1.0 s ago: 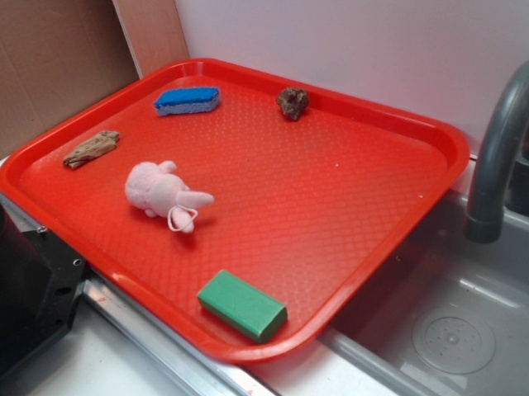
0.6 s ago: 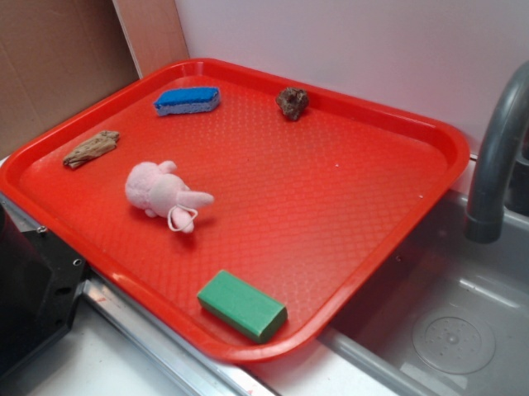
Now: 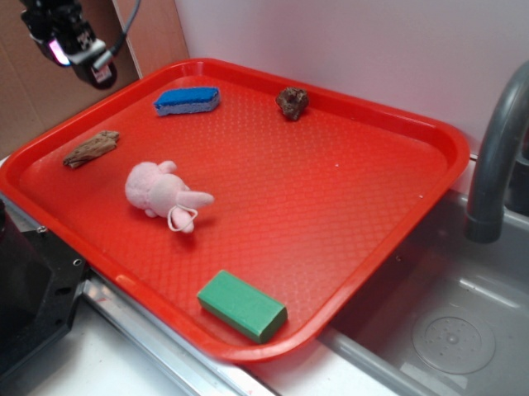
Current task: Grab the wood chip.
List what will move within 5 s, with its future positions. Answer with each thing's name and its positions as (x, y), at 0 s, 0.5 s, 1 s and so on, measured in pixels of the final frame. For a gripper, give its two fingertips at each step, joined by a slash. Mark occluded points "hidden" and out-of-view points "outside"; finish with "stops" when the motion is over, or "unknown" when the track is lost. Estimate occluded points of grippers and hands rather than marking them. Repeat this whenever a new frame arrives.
wood chip: (91, 149) (91, 149) (93, 153) (92, 160) (86, 169) (76, 179) stops
robot's right gripper: (80, 61)/(112, 78) (70, 120)/(99, 138) (106, 142)/(134, 164) (101, 152)/(129, 174) (96, 160)/(113, 173) (137, 107)/(150, 114) outside (69, 65)/(90, 79) (52, 134)/(79, 163) (79, 166)/(100, 193) (86, 180)/(101, 199)

